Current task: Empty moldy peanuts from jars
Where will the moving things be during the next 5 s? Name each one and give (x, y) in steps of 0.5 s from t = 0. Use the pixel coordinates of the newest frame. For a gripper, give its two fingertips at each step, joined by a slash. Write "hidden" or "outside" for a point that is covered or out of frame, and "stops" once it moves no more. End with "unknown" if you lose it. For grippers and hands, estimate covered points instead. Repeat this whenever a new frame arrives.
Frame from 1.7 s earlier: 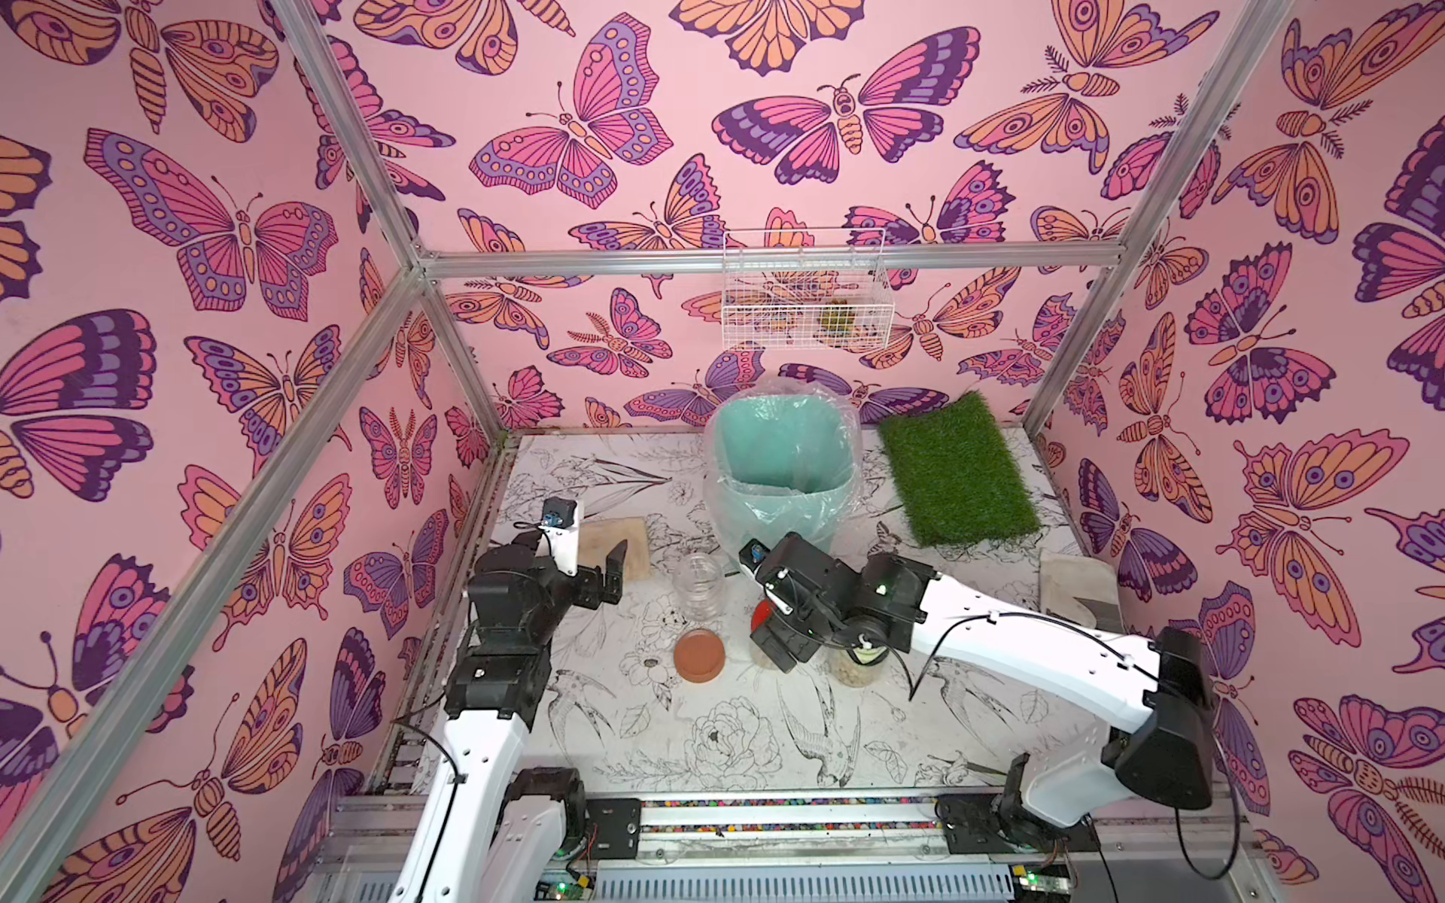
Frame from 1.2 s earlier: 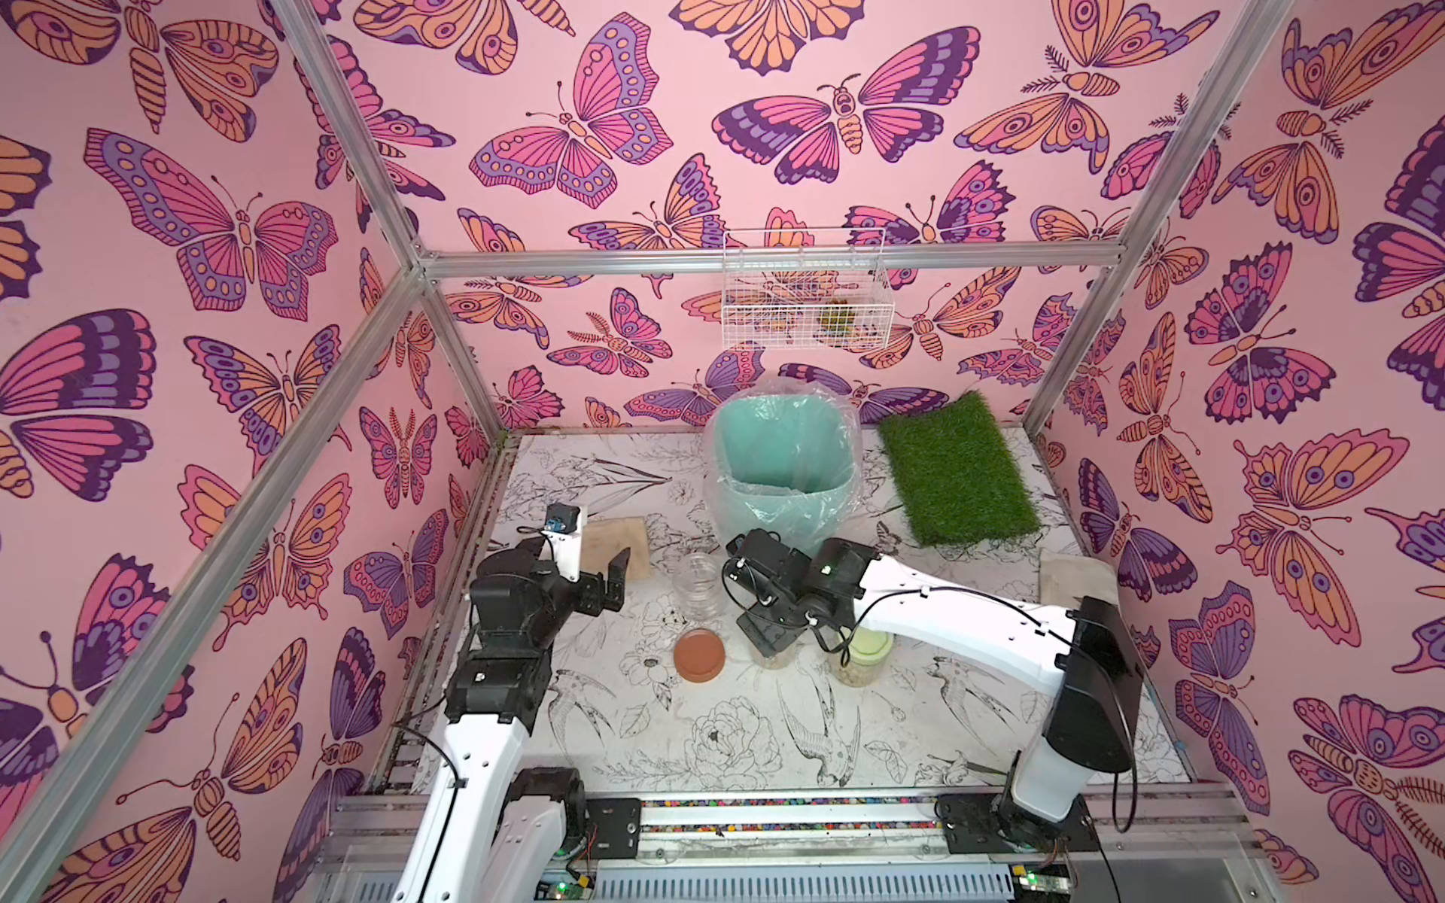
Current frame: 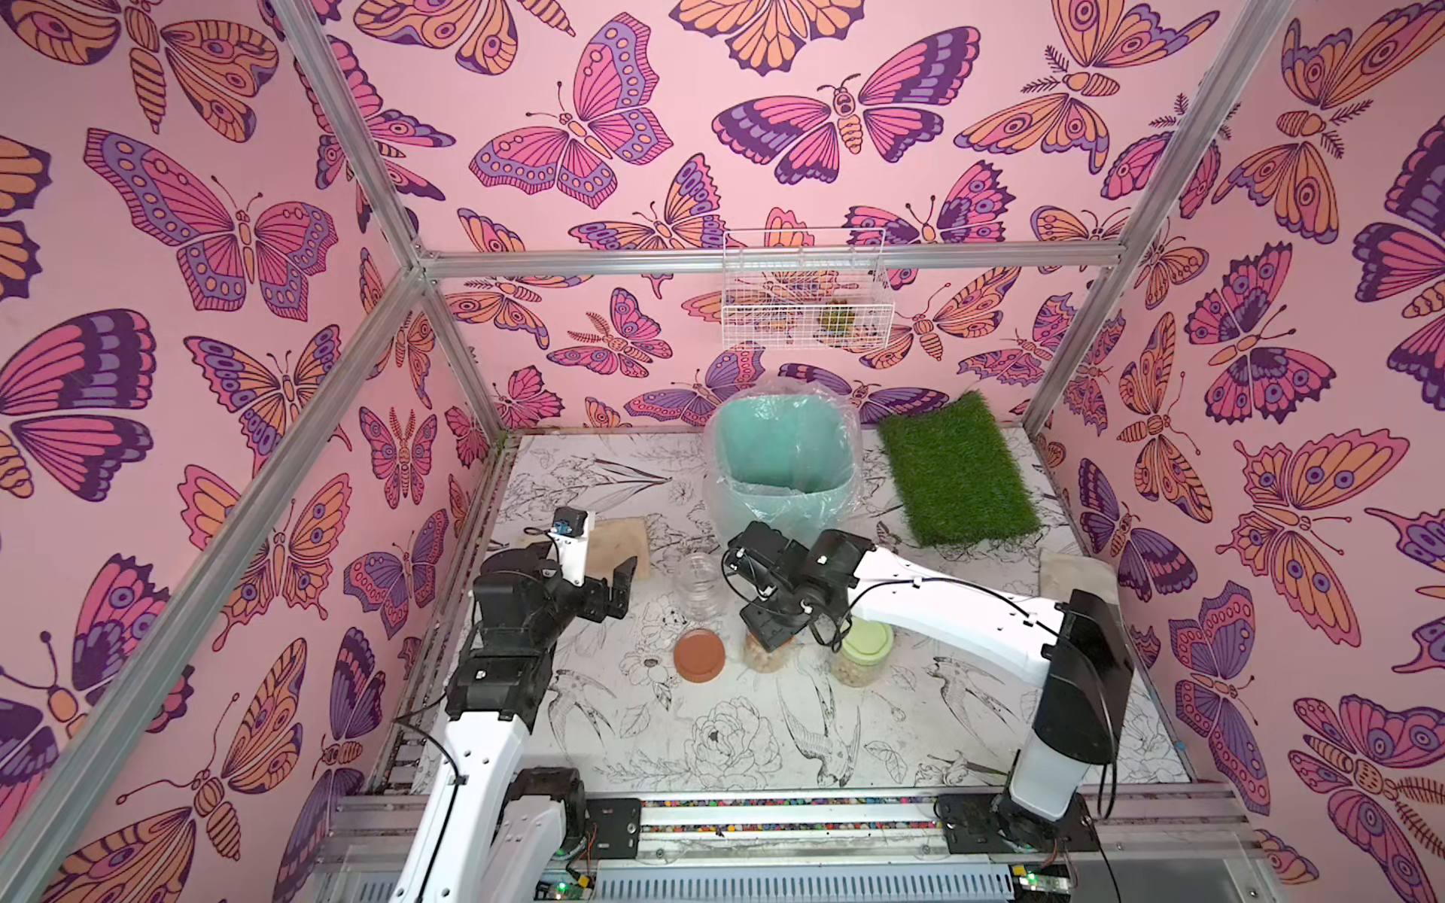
red jar lid: (763, 632) (763, 632) (763, 632) (763, 632) (763, 632) (763, 632) (764, 630) (772, 615) (786, 584) (779, 579) (771, 575)
clear plastic peanut jar: (768, 643) (764, 646) (761, 648) (761, 648) (761, 648) (761, 648) (762, 646) (767, 632) (769, 602) (753, 599) (738, 595)
robot's left gripper: (574, 542)/(635, 560) (612, 526)/(666, 560) (600, 529)/(656, 557) (590, 536)/(648, 558) (590, 537)/(648, 559) (590, 538)/(648, 560) (590, 539)/(648, 561) (619, 540)/(670, 574) (675, 562)/(713, 614) (706, 581)/(739, 637) (715, 573)/(749, 626)
robot's right gripper: (757, 631)/(790, 606) (789, 588)/(801, 580) (752, 638)/(795, 600) (739, 647)/(783, 608) (742, 644)/(781, 611) (743, 645)/(778, 616) (744, 645)/(775, 619) (757, 623)/(790, 600) (779, 580)/(811, 570) (768, 564)/(794, 561) (762, 566)/(784, 565)

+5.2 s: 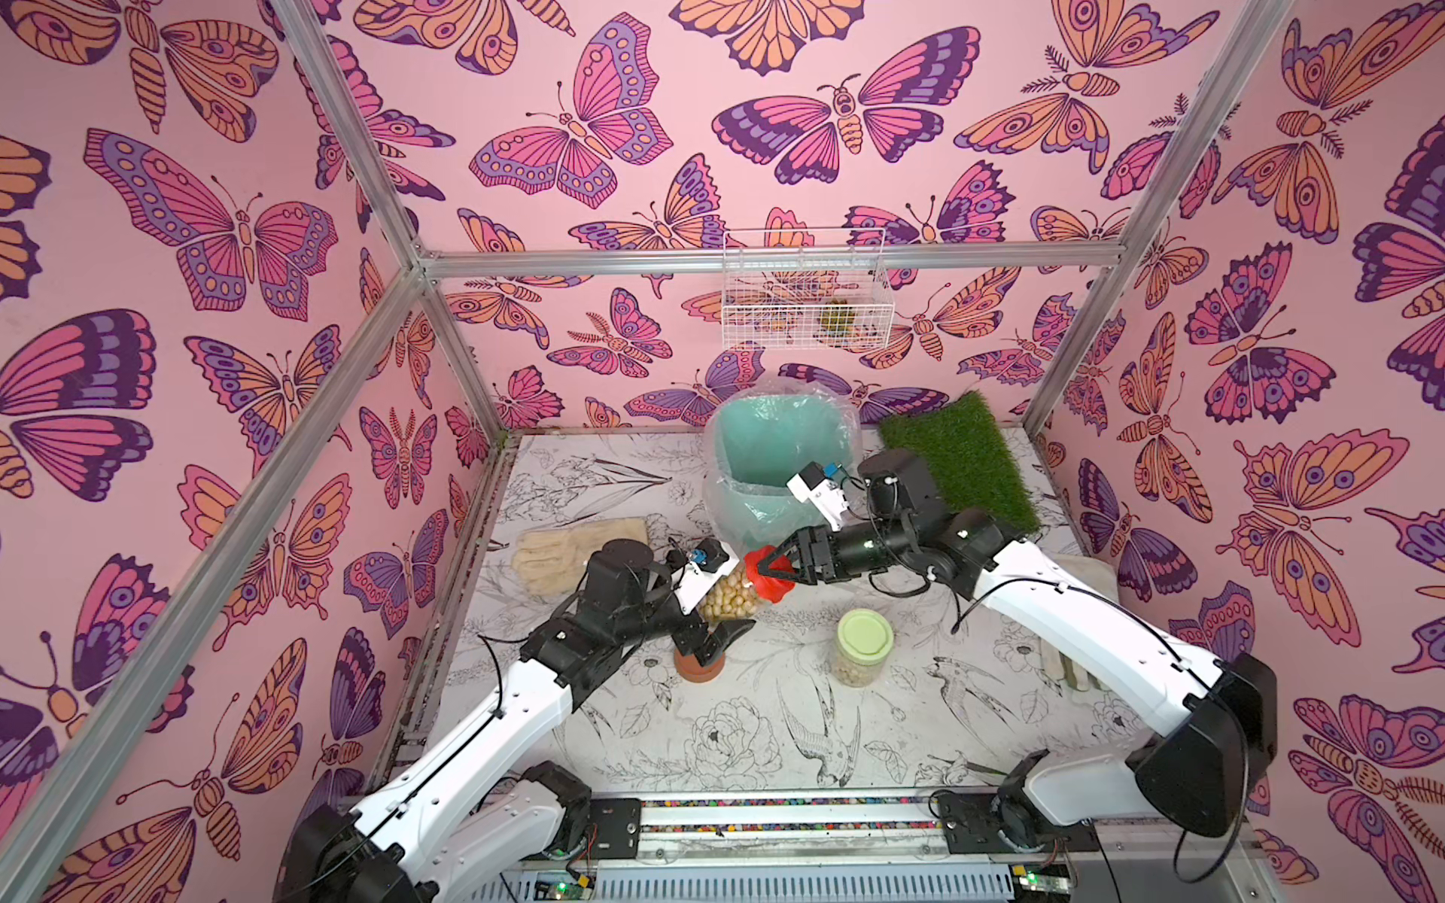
robot's left gripper: (719, 570)/(753, 623) (724, 572)/(755, 618) (728, 578)/(754, 619) (733, 591)/(755, 633) stops
robot's right gripper: (760, 568)/(781, 567) (758, 567)/(777, 568) (756, 563)/(775, 564) (762, 584)/(777, 574) (775, 602)/(778, 571) (762, 572)/(785, 556) (754, 561)/(792, 563) (749, 568)/(782, 569) (752, 571)/(775, 570) (777, 596)/(781, 569) (786, 596)/(786, 555)

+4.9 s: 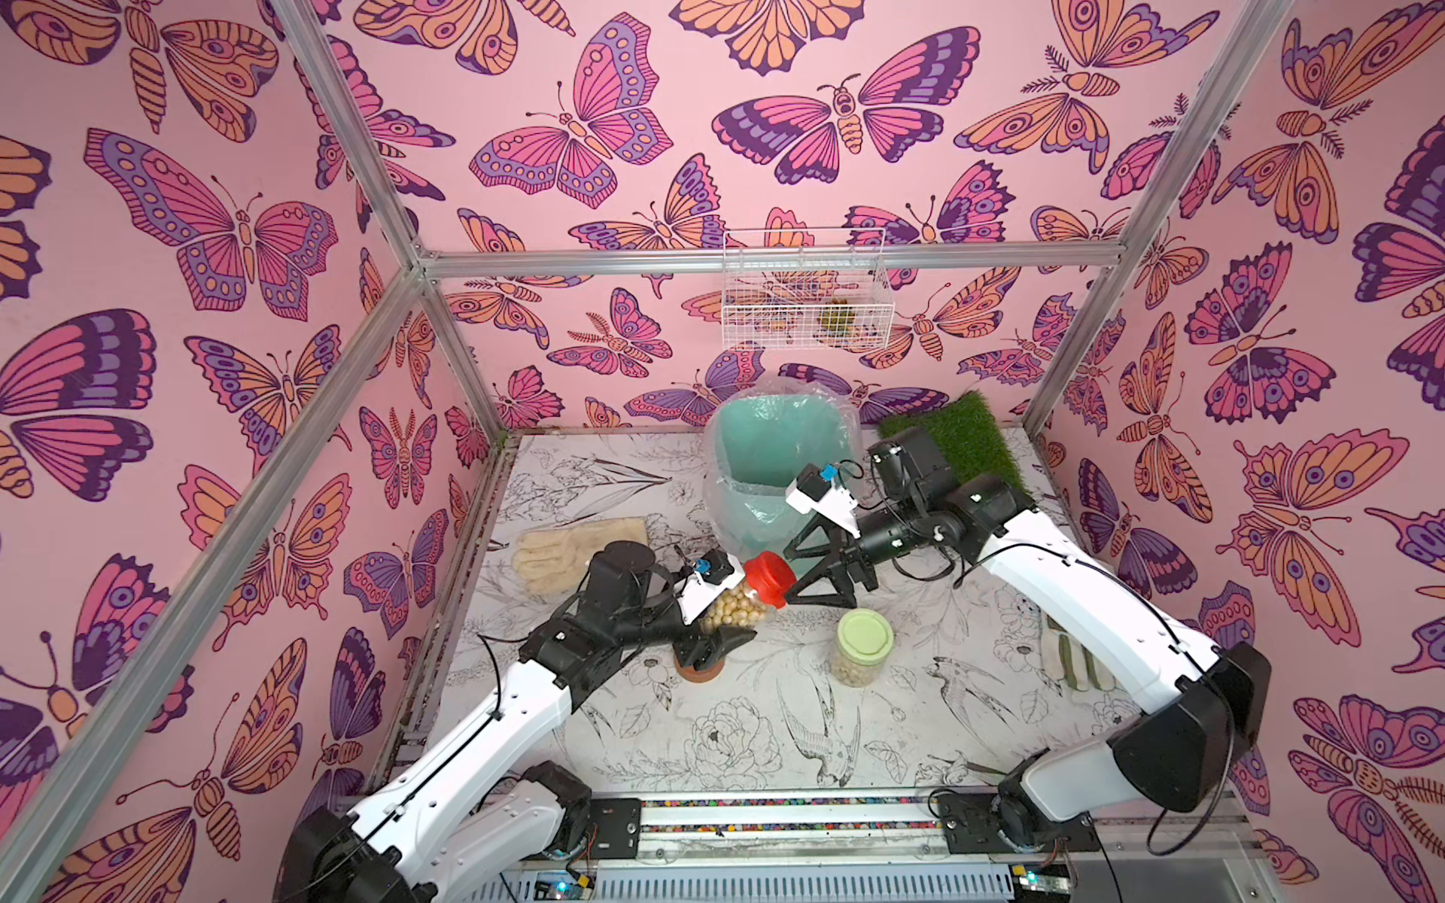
robot's right gripper: (786, 598)/(786, 555) (779, 554)/(803, 540) (761, 563)/(799, 568) (748, 569)/(785, 574) (755, 567)/(778, 567) (771, 591)/(779, 561) (774, 593)/(784, 545) (771, 552)/(806, 541) (752, 567)/(791, 565) (753, 567)/(783, 567) (763, 564)/(775, 563)

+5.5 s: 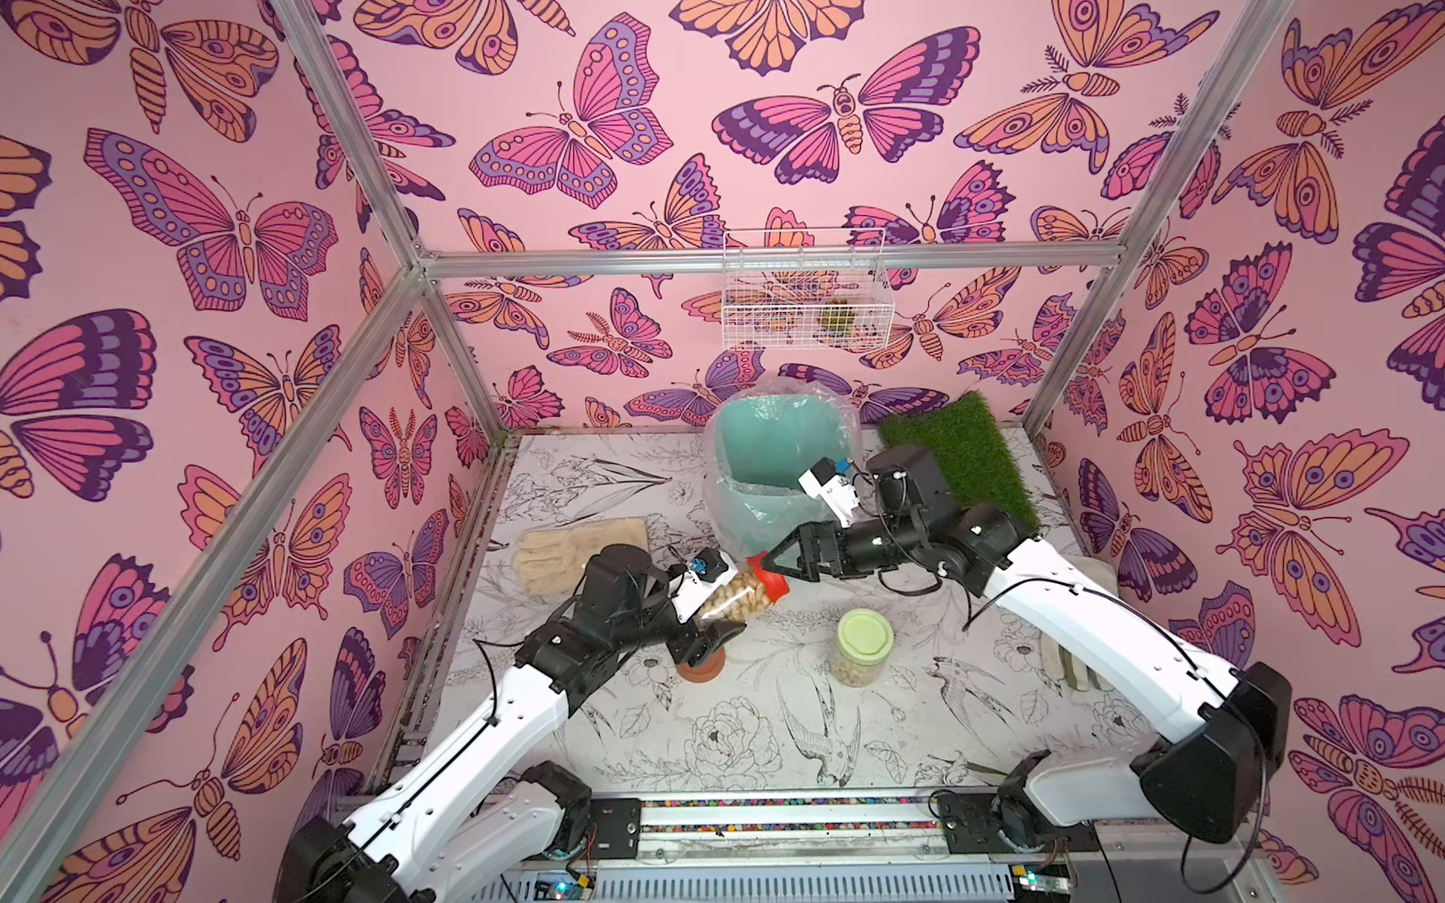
red jar lid: (768, 576) (768, 567) (768, 562) (775, 562) (788, 564) (820, 558) (811, 648) (779, 673) stops
clear plastic peanut jar: (736, 596) (731, 587) (734, 585) (737, 585) (740, 587) (734, 582) (716, 549) (689, 528) (675, 521) (673, 519) (689, 482)
robot's left gripper: (719, 584)/(743, 625) (719, 574)/(745, 615) (719, 571)/(745, 613) (724, 572)/(748, 615) (726, 578)/(749, 620) (716, 572)/(742, 612) (693, 542)/(725, 576) (664, 525)/(701, 555) (650, 521)/(689, 549) (650, 516)/(688, 546) (668, 482)/(701, 519)
robot's right gripper: (763, 563)/(798, 563) (759, 559)/(787, 570) (757, 553)/(773, 563) (767, 559)/(779, 561) (789, 573)/(793, 548) (817, 571)/(822, 536) (805, 668)/(817, 622) (774, 692)/(791, 651) (757, 689)/(778, 654) (748, 693)/(783, 645) (751, 645)/(795, 599)

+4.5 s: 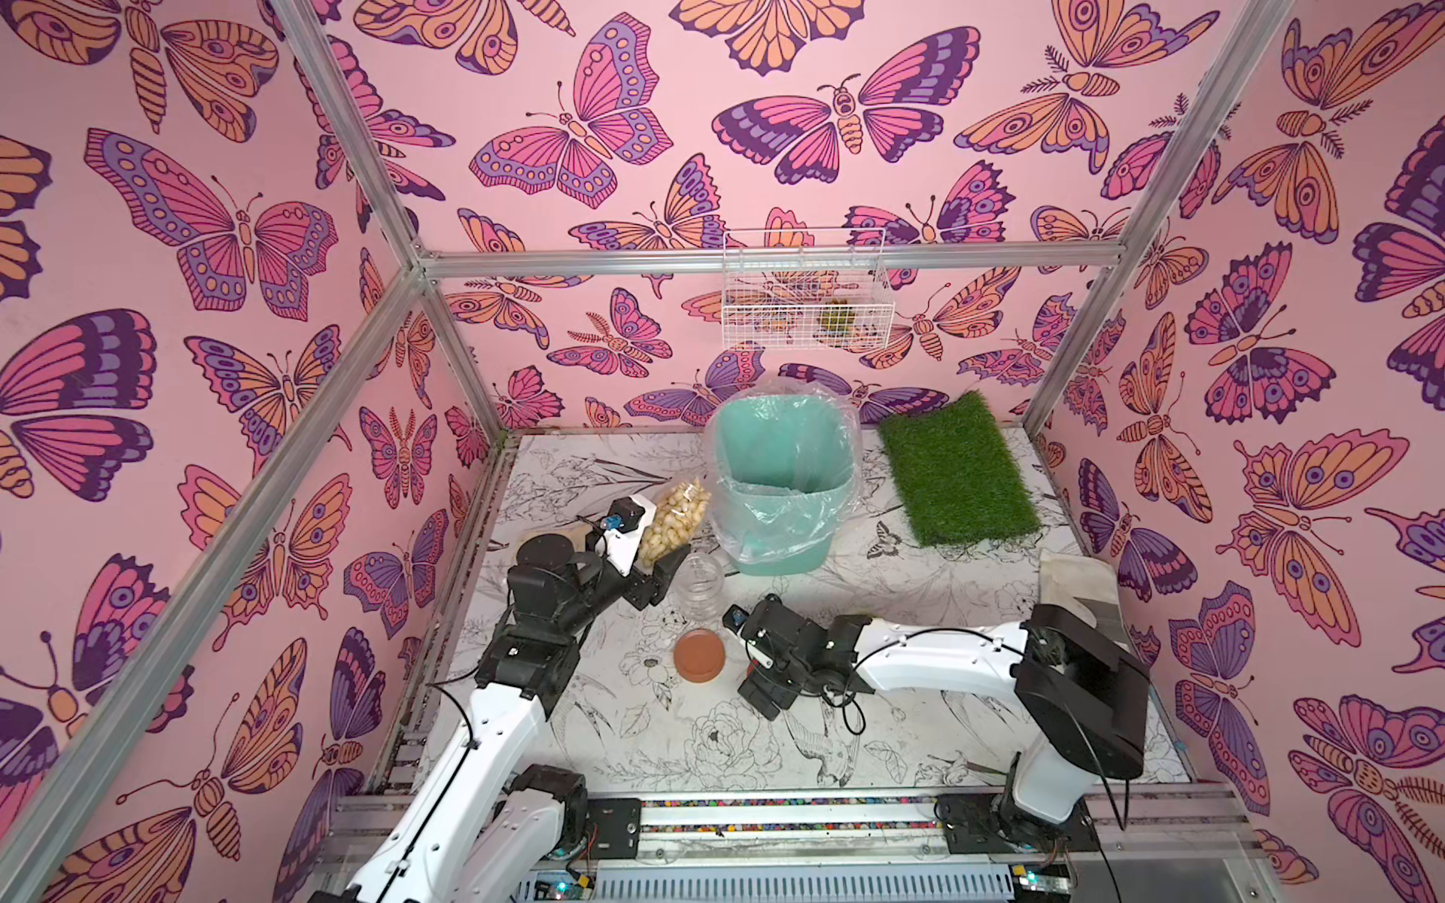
clear plastic peanut jar: (673, 519) (689, 482) (708, 454) (731, 437) (750, 432) (759, 434) (761, 436) (762, 437) (763, 432) (756, 424) (757, 419)
robot's left gripper: (650, 516)/(688, 546) (668, 482)/(701, 519) (684, 435)/(710, 479) (719, 419)/(734, 466) (736, 404)/(743, 454) (746, 398)/(744, 447) (762, 401)/(747, 446) (765, 405)/(739, 445) (773, 400)/(753, 443) (732, 394)/(748, 440) (734, 406)/(767, 441)
robot's right gripper: (748, 693)/(783, 645) (751, 645)/(795, 599) (779, 638)/(828, 597) (803, 634)/(855, 598) (827, 632)/(880, 600) stops

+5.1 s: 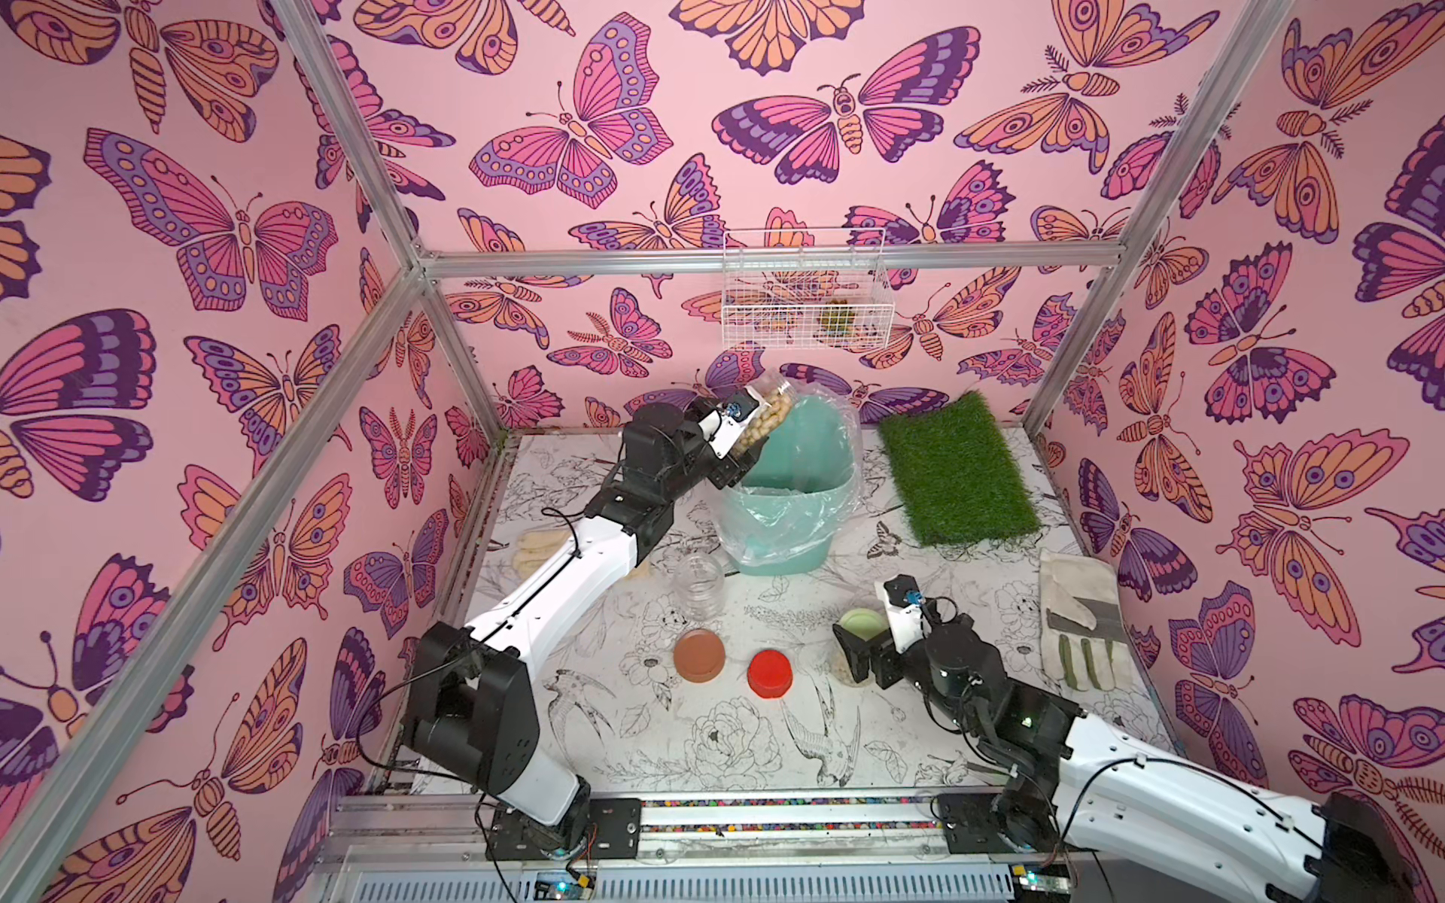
clear plastic peanut jar: (759, 418) (756, 411) (765, 438) (768, 436) (768, 429) (754, 438) (755, 467) (756, 497) (764, 505) (769, 515) (772, 521)
robot's left gripper: (735, 403)/(768, 438) (733, 378)/(746, 429) (764, 407)/(742, 450) (768, 397)/(740, 436) (761, 389)/(749, 437) (725, 412)/(736, 465) (730, 462)/(744, 516) (738, 478)/(751, 532) (742, 483)/(754, 537) (750, 494)/(761, 547) (751, 498)/(761, 550)
robot's right gripper: (834, 627)/(887, 597) (833, 629)/(885, 598) (834, 627)/(886, 597) (836, 628)/(887, 598) (837, 614)/(890, 585) (857, 547)/(898, 529) (823, 499)/(847, 489) (804, 497)/(821, 492) (787, 503)/(800, 499) (787, 511)/(791, 509) (789, 512)/(791, 511)

